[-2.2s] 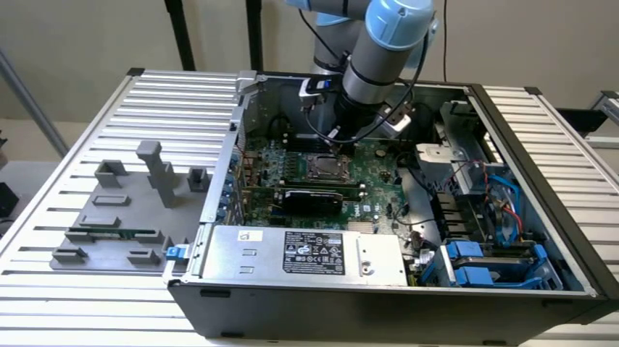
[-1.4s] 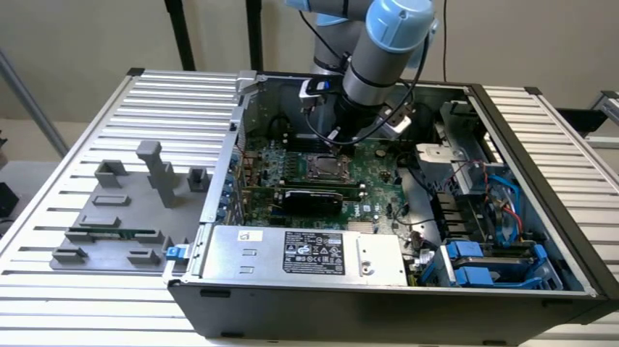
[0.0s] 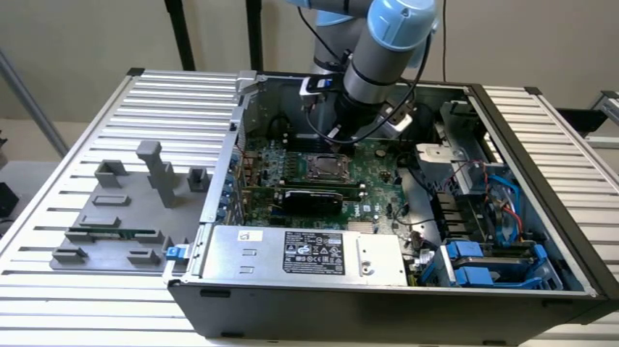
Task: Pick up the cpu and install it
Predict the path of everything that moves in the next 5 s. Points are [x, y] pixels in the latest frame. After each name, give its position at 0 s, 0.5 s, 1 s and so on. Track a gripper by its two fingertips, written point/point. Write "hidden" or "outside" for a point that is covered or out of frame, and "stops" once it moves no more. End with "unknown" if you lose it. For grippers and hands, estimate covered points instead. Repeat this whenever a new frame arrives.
gripper: [334, 153]/[334, 153] [334, 153]/[334, 153] [334, 153]/[334, 152] [334, 152]/[334, 152] [334, 152]/[334, 152] [334, 153]/[334, 153] [335, 156]/[335, 156] [336, 158]/[336, 158] [338, 159]/[338, 159] [337, 163]/[338, 163] [334, 166]/[334, 165]

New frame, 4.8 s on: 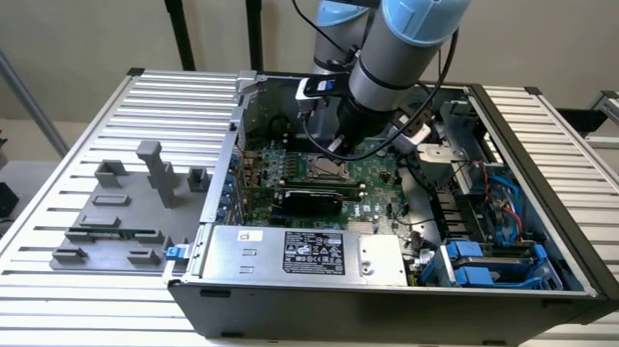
gripper: [336, 165]/[336, 164] [328, 167]/[328, 166] [318, 167]/[318, 167] [312, 168]/[312, 167] [308, 168]/[308, 168] [307, 169]/[307, 168] [307, 170]/[307, 169] [306, 173]/[306, 173] [304, 176]/[305, 176] stops

